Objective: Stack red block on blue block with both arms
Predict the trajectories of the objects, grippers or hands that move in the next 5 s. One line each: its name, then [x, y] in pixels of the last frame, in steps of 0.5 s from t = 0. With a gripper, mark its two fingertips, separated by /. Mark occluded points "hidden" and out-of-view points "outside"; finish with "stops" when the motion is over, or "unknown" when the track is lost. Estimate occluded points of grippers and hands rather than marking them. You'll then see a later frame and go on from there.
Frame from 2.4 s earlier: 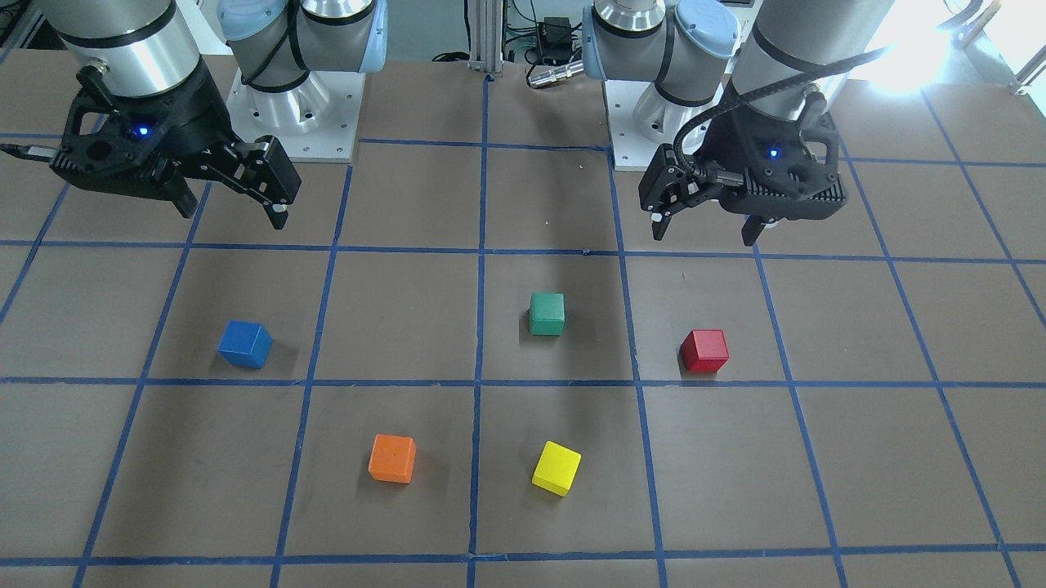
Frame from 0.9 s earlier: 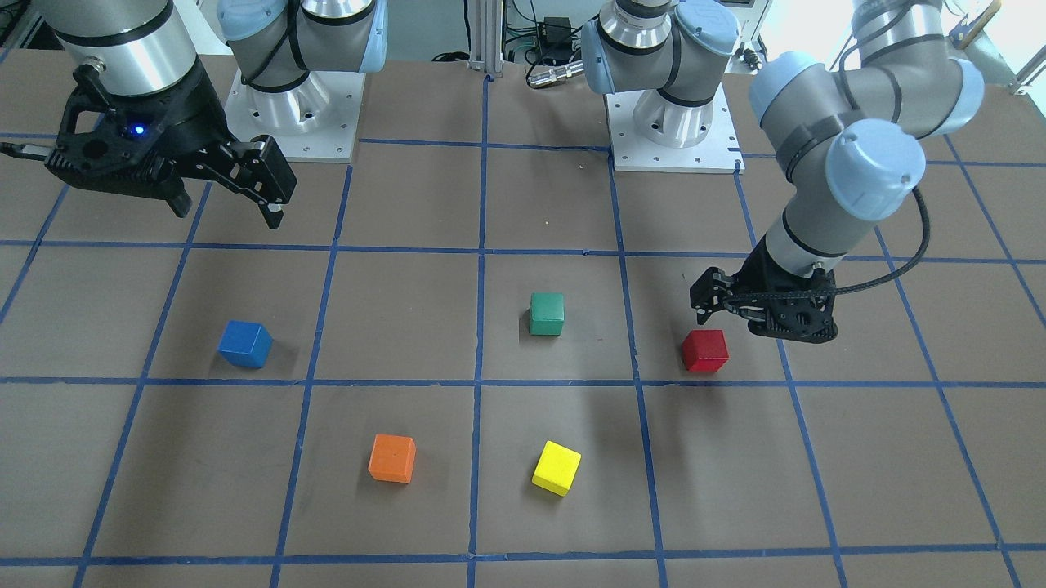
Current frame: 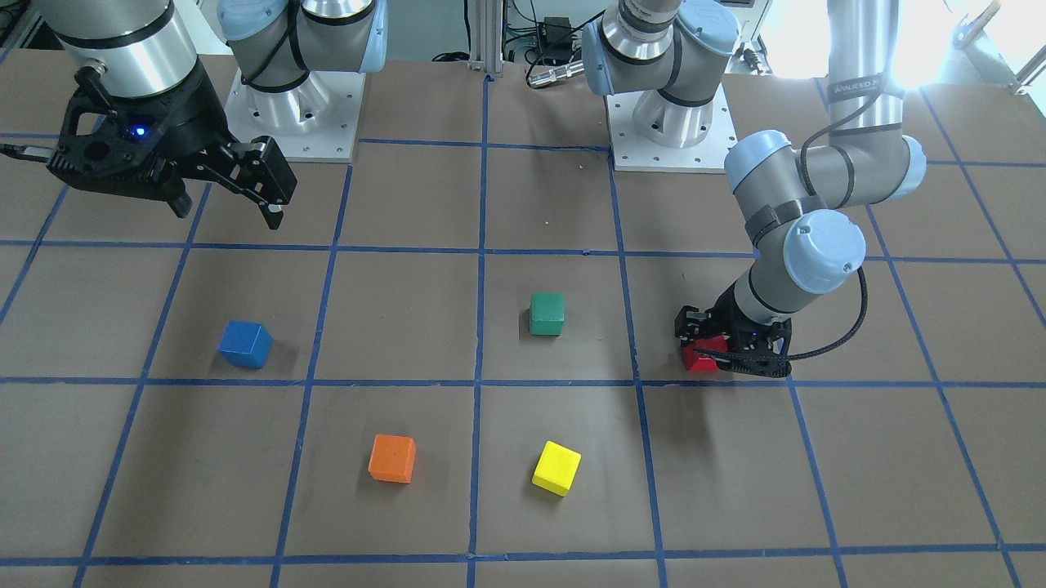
red block: [704, 351] [723, 357] [617, 349] [500, 340] [457, 338] [439, 338] stops
robot's left gripper: [726, 346]/[682, 340] [738, 354]/[705, 350] [681, 358]/[643, 354] [524, 336]/[486, 330] [461, 333]/[426, 327] [456, 335]/[423, 330] [471, 331]/[415, 322] [543, 340]/[478, 332] [654, 305]/[582, 297] [730, 263]/[656, 254] [739, 245]/[666, 234]
robot's right gripper: [275, 222]/[191, 212] [275, 222]/[191, 212] [273, 222]/[189, 211] [272, 221]/[187, 210] [272, 220]/[188, 209] [272, 220]/[188, 210] [274, 220]/[190, 209] [305, 221]/[227, 211] [401, 255]/[332, 244] [450, 307]/[390, 297] [459, 342]/[402, 333]

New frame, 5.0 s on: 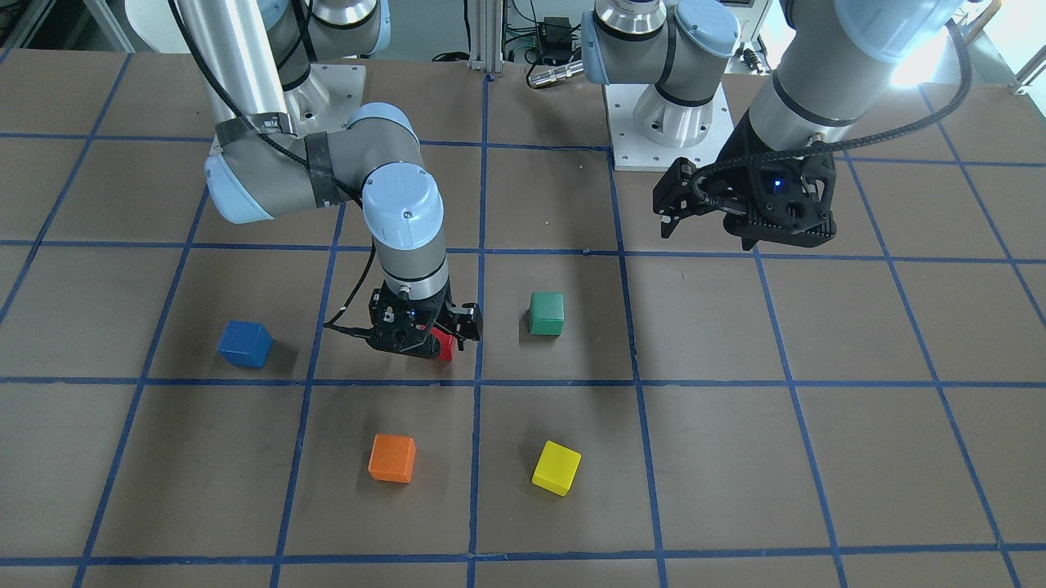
red block: [436, 338] hidden hidden hidden [206, 312] [209, 315] [214, 319] [220, 322] [222, 324] stops
robot's right gripper: [459, 343]/[402, 333] [461, 351]/[409, 344] [432, 347]/[397, 344] [323, 329]/[283, 327] [229, 326]/[190, 321] [231, 329]/[193, 324] [235, 334]/[197, 329] [241, 334]/[204, 330] [248, 340]/[211, 336] stops

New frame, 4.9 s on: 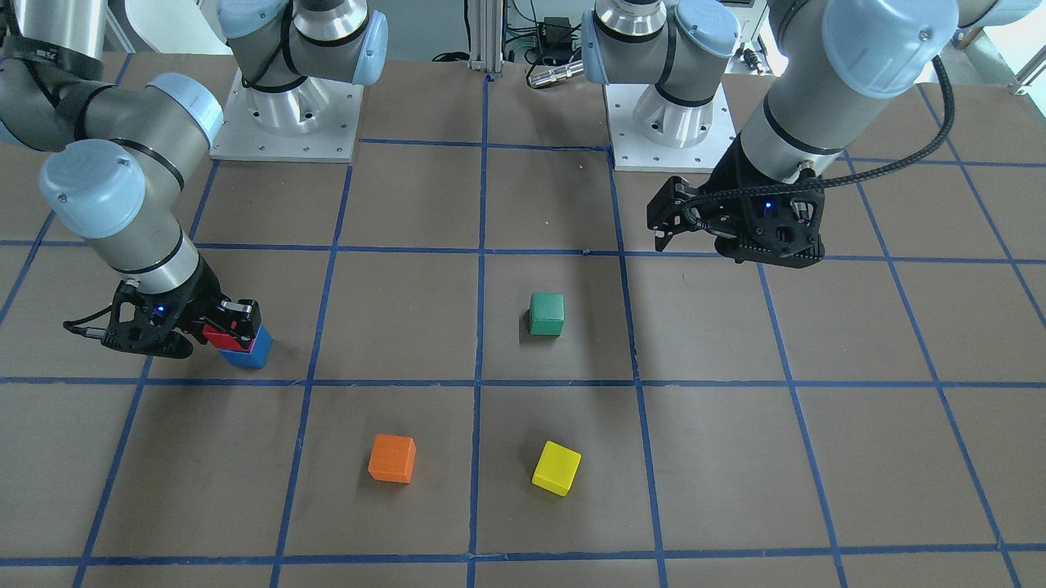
robot's left gripper: [731, 257]/[660, 246] [731, 257]/[660, 247] [731, 257]/[660, 247] [731, 257]/[660, 247] [731, 258]/[660, 247] [732, 258]/[660, 247] [732, 258]/[660, 247] [732, 258]/[660, 248] [738, 261]/[665, 250] [738, 251]/[658, 237] [710, 250]/[631, 236]
robot's right gripper: [246, 343]/[210, 339] [249, 342]/[212, 338] [249, 342]/[213, 338] [248, 344]/[212, 340] [246, 351]/[209, 347] [246, 349]/[210, 345] [251, 347]/[201, 342] [225, 347]/[156, 337] [268, 301]/[188, 292] [344, 252]/[262, 245] [360, 253]/[278, 247]

